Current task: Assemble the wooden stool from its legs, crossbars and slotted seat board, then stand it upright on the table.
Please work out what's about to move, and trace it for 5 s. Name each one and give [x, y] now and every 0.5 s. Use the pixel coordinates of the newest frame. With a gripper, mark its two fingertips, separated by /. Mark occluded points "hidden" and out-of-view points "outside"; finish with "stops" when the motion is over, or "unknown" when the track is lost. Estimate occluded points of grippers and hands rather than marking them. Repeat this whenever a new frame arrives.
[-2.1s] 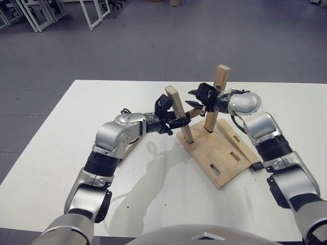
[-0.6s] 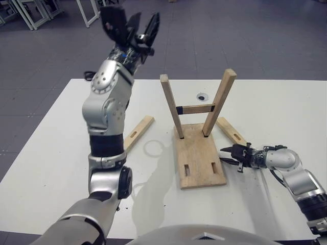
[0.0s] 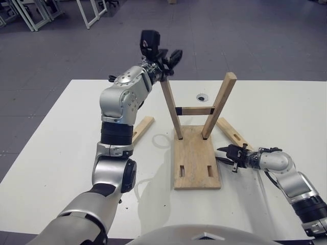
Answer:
wooden crossbar with black ends: hidden [112, 144] [112, 145] [111, 137] [110, 97] [143, 72] [194, 74] [200, 77] [221, 80] [249, 115] [249, 122]
left gripper: [168, 50]/[182, 50] [106, 43]/[124, 44] [98, 144]/[110, 145] [101, 141]/[112, 145] [103, 107]/[112, 110] [131, 86]/[139, 91] [174, 87]/[182, 96] [175, 91]/[185, 102] [169, 102]/[179, 116] [164, 116]/[173, 128] [164, 117]/[174, 129]
right gripper: [217, 149]/[215, 158] [226, 130]/[220, 136] [231, 134]/[224, 138] [228, 134]/[222, 139] [224, 128]/[217, 134] [215, 102]/[207, 105] [203, 67]/[195, 66] [203, 64]/[196, 63] [223, 69]/[217, 68] [249, 106]/[244, 107] [249, 114]/[244, 115]

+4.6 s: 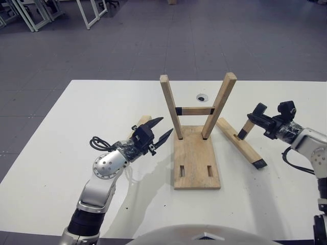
wooden crossbar with black ends: [252, 121] [248, 122] [245, 123] [245, 123] [246, 123] [247, 123] [248, 122] [249, 123] [249, 124] [247, 124] hidden
wooden stool leg: [241, 142] [239, 143] [238, 143] [240, 143] [242, 143] [243, 142] [243, 142] [244, 143] [244, 143] [244, 143] [243, 105]
left gripper: [163, 117]/[173, 129] [164, 117]/[174, 129] [164, 117]/[174, 129] [164, 118]/[174, 129] [164, 118]/[173, 129] [163, 119]/[173, 130] [162, 120]/[172, 130] [164, 121]/[173, 131] [162, 123]/[172, 132] [161, 124]/[171, 133] [164, 99]/[174, 105]
right gripper: [252, 114]/[247, 115] [248, 115]/[244, 116] [245, 115]/[240, 116] [246, 116]/[240, 117] [248, 117]/[241, 118] [264, 90]/[254, 89] [283, 43]/[268, 41] [276, 62]/[262, 60] [279, 108]/[267, 106] [271, 140]/[256, 142] [263, 123]/[246, 127]

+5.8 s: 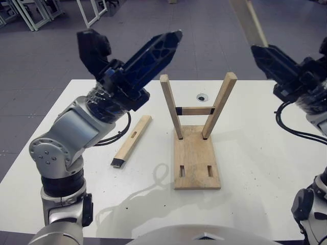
slotted wooden seat board: [196, 156] [196, 156] [196, 156] [196, 156] [196, 156] [197, 155] [197, 154] [194, 149] [194, 147] [191, 147] [188, 148]
wooden stool leg: [172, 108] [172, 108] [172, 108] [172, 108] [172, 108] [171, 107] [172, 106] [165, 105] [165, 101] stops
wooden stool leg: [219, 106] [219, 106] [219, 106] [219, 106] [218, 105] [216, 104] [217, 103] [207, 98] [208, 95] [208, 97] [208, 98]
wooden crossbar with black ends: [195, 111] [195, 111] [195, 111] [195, 111] [195, 110] [194, 109] [194, 108] [186, 105] stops
wooden crossbar with black ends: hidden hidden [196, 21] [185, 40] [180, 80] [199, 132] [204, 146] [209, 149] [209, 146] [203, 147] [196, 149]
wooden stool leg: [242, 5] [185, 30] [154, 53] [147, 72] [140, 97] [165, 136] [171, 146] [178, 152] [178, 148] [171, 147] [163, 147]
left gripper: [174, 33]/[182, 32] [184, 52]/[192, 52] [188, 68]/[196, 67] [175, 83]/[181, 85] [164, 108]/[169, 117] [176, 141]/[182, 153] [179, 150]/[186, 163] [184, 150]/[191, 164] [180, 150]/[185, 164] [158, 150]/[166, 161] [135, 150]/[147, 158]
right gripper: [268, 45]/[251, 46] [234, 76]/[222, 82] [212, 96]/[204, 106] [212, 113]/[206, 126] [215, 137]/[211, 156] [213, 142]/[210, 165] [215, 142]/[212, 162] [230, 138]/[224, 157] [230, 139]/[222, 158] [230, 138]/[221, 156] [229, 137]/[220, 154]

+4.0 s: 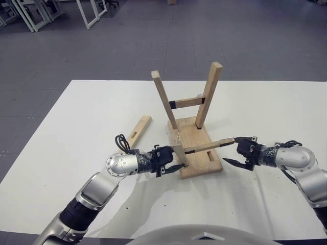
slotted wooden seat board: [194, 147] [191, 147] [188, 148] stops
wooden crossbar with black ends: [209, 146] [203, 147] [196, 149] [190, 150] stops
wooden stool leg: [178, 148] [171, 147] [163, 147] [157, 146] stops
wooden stool leg: [132, 141] [132, 141] [132, 141] [130, 136] [148, 83] [200, 36] [228, 53] [233, 55] [241, 96] [236, 135] [229, 142]
left gripper: [180, 150]/[185, 164] [158, 150]/[166, 161] [135, 150]/[147, 158] [117, 145]/[130, 150] [135, 103]/[145, 103] [171, 71]/[180, 73] [178, 93]/[189, 101] [171, 79]/[177, 87] [146, 107]/[153, 115] [138, 138]/[146, 145] [141, 141]/[150, 148]
right gripper: [230, 139]/[222, 158] [230, 138]/[221, 156] [229, 137]/[220, 154] [232, 127]/[222, 141] [232, 82]/[221, 89] [204, 58]/[206, 56] [193, 64]/[204, 58] [194, 74]/[199, 75] [212, 107]/[212, 114] [216, 138]/[213, 153] [209, 144]/[208, 159]

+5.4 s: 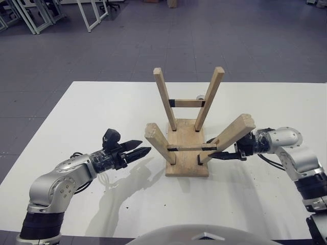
slotted wooden seat board: [187, 147] [184, 138] [182, 130] [182, 130] [185, 127] [187, 124] [187, 124] [186, 128] [185, 131] stops
wooden stool leg: [166, 100] [170, 90] [171, 83] [171, 83] [177, 79] [182, 76] [184, 76] [190, 79] [197, 82] [203, 85] [208, 88]
wooden stool leg: [209, 99] [211, 93] [210, 87] [210, 87] [216, 85] [220, 83] [221, 84] [224, 92] [227, 101] [228, 108] [226, 114]
wooden crossbar with black ends: [187, 103] [190, 95] [190, 88] [190, 88] [196, 85] [200, 83] [202, 84] [205, 89] [209, 95] [212, 100] [214, 104]
wooden crossbar with black ends: [192, 148] [188, 134] [179, 122] [179, 122] [181, 119] [182, 116] [181, 116] [173, 115] [164, 115] [160, 113] [159, 111]
wooden stool leg: [160, 143] [158, 128] [152, 114] [152, 114] [156, 109] [159, 105] [160, 105] [156, 103] [152, 100] [152, 98] [156, 94]
wooden stool leg: [227, 139] [219, 135] [206, 125] [203, 125] [204, 121] [206, 118] [205, 119] [191, 124] [177, 128] [167, 128] [159, 124]
left gripper: [143, 141]/[151, 148] [108, 64]/[125, 69] [188, 80]/[200, 102] [187, 98]/[195, 118] [150, 44]/[180, 54] [99, 0]/[144, 7] [53, 3]/[93, 17] [53, 18]/[90, 29] [53, 33]/[86, 42] [71, 56]/[97, 66] [100, 83]/[118, 97]
right gripper: [206, 142]/[208, 156] [207, 135]/[200, 148] [199, 125]/[190, 137] [197, 126]/[189, 138] [200, 127]/[193, 138] [219, 98]/[209, 111] [245, 46]/[230, 62] [222, 71]/[209, 89] [198, 96]/[189, 116] [201, 102]/[194, 123] [221, 96]/[215, 118]

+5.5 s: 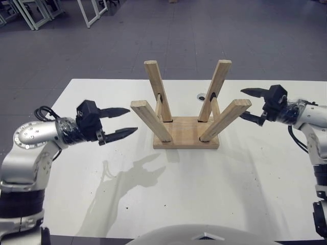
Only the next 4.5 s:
slotted wooden seat board: [186, 132] [192, 143] [197, 153] [203, 164] [199, 160] [198, 159] [198, 159] [195, 156] [200, 105] [182, 71]
wooden stool leg: [214, 91] [213, 106] [211, 121] [209, 135] [207, 135] [205, 135] [205, 135] [207, 135] hidden [209, 109]
wooden stool leg: [225, 120] [224, 118] [223, 116] [223, 114] [217, 111] [215, 110] [215, 110] [217, 111] [225, 73] hidden
wooden crossbar with black ends: [216, 109] [215, 114] [215, 120] [214, 125] [210, 124] [208, 124] [208, 124] [209, 126] hidden hidden
wooden stool leg: [159, 91] [160, 109] [161, 127] [161, 144] [160, 144] [159, 143] [159, 143] hidden hidden [154, 110]
wooden stool leg: [151, 121] [154, 122] [157, 124] [160, 125] [158, 124] [156, 123] [156, 123] [158, 117] [157, 79] hidden
left gripper: [130, 110]/[138, 128] [138, 107]/[145, 120] [146, 104]/[152, 111] [154, 101]/[158, 103] [139, 92]/[142, 99] [140, 116]/[142, 128] [151, 163]/[154, 179] [159, 154]/[165, 165] [149, 104]/[154, 106] [139, 67]/[142, 60]
right gripper: [241, 90]/[236, 113] [235, 94]/[231, 110] [229, 98]/[225, 107] [224, 102]/[220, 104] [233, 111]/[231, 113] [237, 123]/[236, 131] [239, 138]/[237, 154] [231, 141]/[228, 154] [257, 82]/[252, 83] [224, 57]/[222, 50]

